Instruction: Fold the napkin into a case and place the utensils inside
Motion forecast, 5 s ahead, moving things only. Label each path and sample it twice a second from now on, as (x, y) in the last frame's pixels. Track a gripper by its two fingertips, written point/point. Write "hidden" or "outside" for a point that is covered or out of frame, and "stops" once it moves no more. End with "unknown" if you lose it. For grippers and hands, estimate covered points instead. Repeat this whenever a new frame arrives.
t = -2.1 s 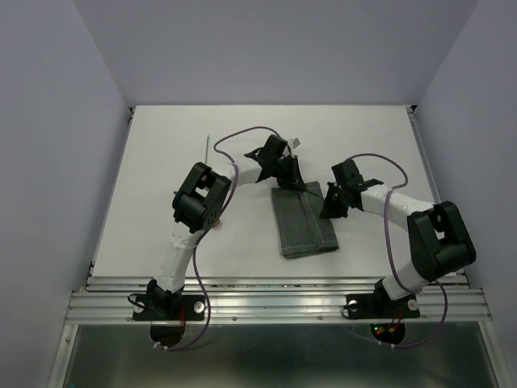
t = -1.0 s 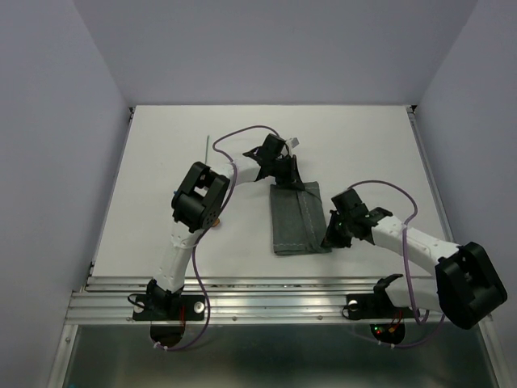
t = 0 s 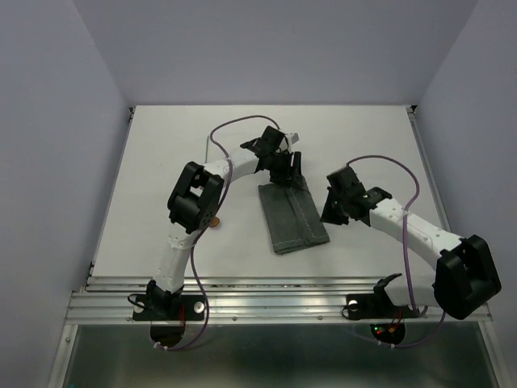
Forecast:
dark grey cloth napkin: (293, 216) (290, 214) (290, 214) (287, 215) (279, 216) stops
robot's left gripper: (289, 184)/(302, 184) (277, 178)/(294, 180) (256, 179)/(269, 178) (244, 202)/(255, 199) (253, 193)/(262, 190) (250, 192)/(258, 190) (257, 187)/(257, 187) (261, 185)/(261, 185) (273, 180)/(273, 180) (260, 183)/(274, 179) (255, 190)/(268, 188)
robot's right gripper: (322, 219)/(322, 219) (320, 186)/(320, 186) (321, 207)/(321, 207) (309, 223)/(309, 223) (309, 202)/(309, 202) (298, 184)/(299, 184) stops

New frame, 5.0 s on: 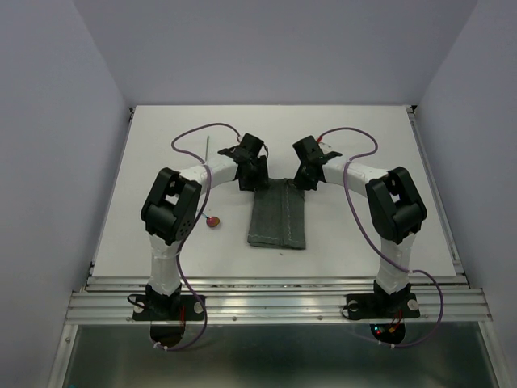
robot's left gripper: (255, 190)/(268, 188) (263, 191)/(267, 190) (254, 192)/(270, 191) (262, 190)/(273, 191) (271, 190)/(271, 190) (275, 189)/(275, 189) (283, 181)/(283, 181) (294, 192)/(294, 192) (296, 200)/(296, 200) stops
robot's right gripper: (300, 186)/(300, 186) (302, 188)/(302, 188) (308, 198)/(308, 198) (307, 191)/(308, 191) (306, 193)/(306, 194) (304, 192)/(304, 192) (304, 191)/(304, 191) (303, 191)/(303, 191) (302, 191)/(302, 191) (304, 184)/(319, 194) (297, 190)/(314, 200)

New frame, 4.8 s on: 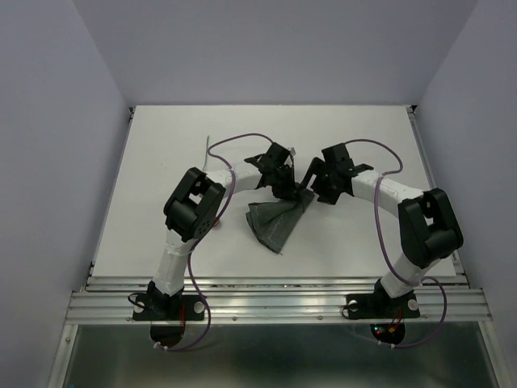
robot's left gripper: (298, 200)/(298, 200) (298, 200)/(298, 200) (296, 200)/(299, 200) (274, 197)/(287, 197) (252, 207)/(254, 206) (260, 208)/(260, 208) (280, 224)/(280, 224) (285, 231)/(285, 231) (287, 231)/(287, 231) (289, 232)/(289, 232) (291, 228)/(291, 228)
robot's right gripper: (299, 187)/(317, 198) (300, 194)/(312, 201) (303, 195)/(303, 195) (302, 195)/(302, 195) (302, 195)/(302, 195) (302, 195)/(302, 195) (301, 194)/(302, 195) (300, 193)/(305, 197) (297, 202)/(312, 213) (284, 211)/(295, 218) (290, 217)/(290, 217)

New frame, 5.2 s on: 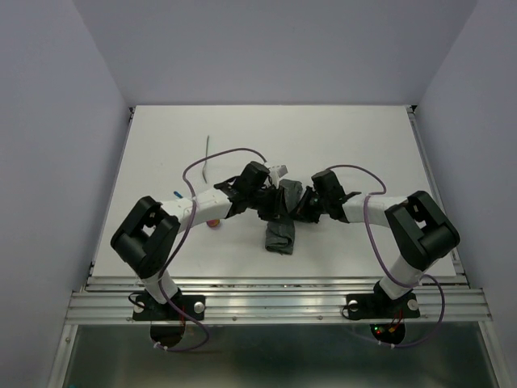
dark grey cloth napkin: (284, 217) (284, 217) (285, 218) (286, 219) (287, 220) (296, 221) stops
robot's left gripper: (290, 222)/(291, 222) (287, 239)/(287, 239) (292, 241)/(292, 241) (293, 242)/(293, 242) (294, 242)/(294, 242) (296, 242)/(296, 242) (295, 233)/(297, 233) (296, 224)/(296, 224) (290, 231)/(290, 231) (292, 234)/(292, 234) (289, 228)/(291, 228)
robot's right gripper: (290, 217)/(290, 217) (290, 217)/(290, 217) (288, 215)/(299, 222) (291, 234)/(302, 240) (290, 246)/(299, 250) (292, 253)/(296, 255) (294, 253)/(295, 254) (293, 251)/(298, 254) (295, 238)/(308, 246) (299, 221)/(309, 229) (303, 225)/(303, 225)

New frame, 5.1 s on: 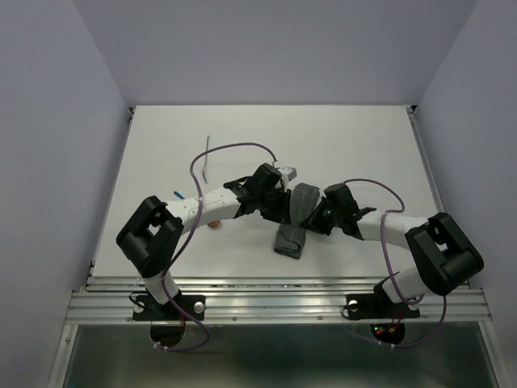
dark grey cloth napkin: (296, 221) (289, 217) (286, 215) (286, 215) (286, 215) (284, 222) (282, 227) stops
robot's left gripper: (288, 221)/(290, 222) (275, 199)/(287, 201) (268, 189)/(282, 190) (272, 196)/(280, 196) (269, 198)/(278, 198) (267, 197)/(280, 196) (287, 198)/(305, 203) (296, 195)/(312, 201) (298, 196)/(312, 201) (304, 201)/(309, 203) (307, 203)/(307, 203)
robot's right gripper: (302, 225)/(302, 225) (293, 220)/(294, 220) (302, 207)/(320, 221) (310, 183)/(328, 192) (299, 176)/(313, 183) (301, 191)/(306, 194) (316, 184)/(329, 194) (334, 181)/(347, 193) stops

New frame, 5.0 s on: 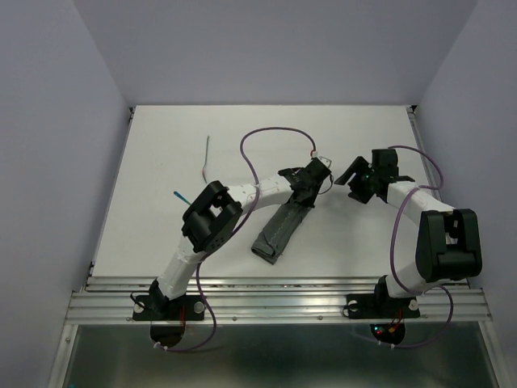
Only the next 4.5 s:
robot's left gripper: (307, 203)/(307, 203) (305, 199)/(313, 202) (299, 197)/(318, 205) (301, 198)/(316, 206) (304, 200)/(310, 203) (306, 201)/(309, 203) (306, 199)/(310, 201) (306, 197)/(311, 200) (305, 199)/(305, 199) (305, 195)/(305, 195)
robot's right gripper: (335, 182)/(347, 193) (334, 182)/(346, 193) (333, 183)/(345, 194) (333, 183)/(345, 194) (333, 183)/(345, 194) (332, 183)/(345, 194) (332, 183)/(345, 194) (332, 183)/(344, 194) (330, 186)/(343, 196) (310, 201)/(323, 205)

